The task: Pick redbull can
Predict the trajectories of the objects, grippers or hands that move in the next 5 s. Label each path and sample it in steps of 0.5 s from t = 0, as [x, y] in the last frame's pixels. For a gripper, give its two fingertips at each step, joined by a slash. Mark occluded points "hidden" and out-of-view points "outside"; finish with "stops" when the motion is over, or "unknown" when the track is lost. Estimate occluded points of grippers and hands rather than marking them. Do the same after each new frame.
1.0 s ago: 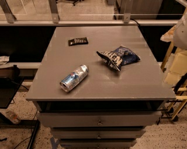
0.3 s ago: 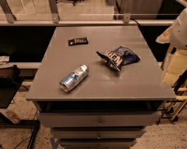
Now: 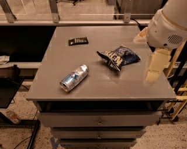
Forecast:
silver and blue Red Bull can: [75, 78] [75, 78] [75, 78] [75, 78] [75, 78] [75, 78] [75, 78] [75, 78] [75, 78] [76, 75] [77, 70]
robot gripper: [134, 41]/[148, 84] [100, 45]/[125, 87] [85, 46]/[115, 87] [80, 47]/[111, 86] [74, 51]/[105, 84] [68, 55]/[99, 81] [63, 58]/[95, 82] [63, 63]/[90, 83] [70, 72]/[82, 82] [72, 70]/[83, 80] [74, 64]/[85, 74]

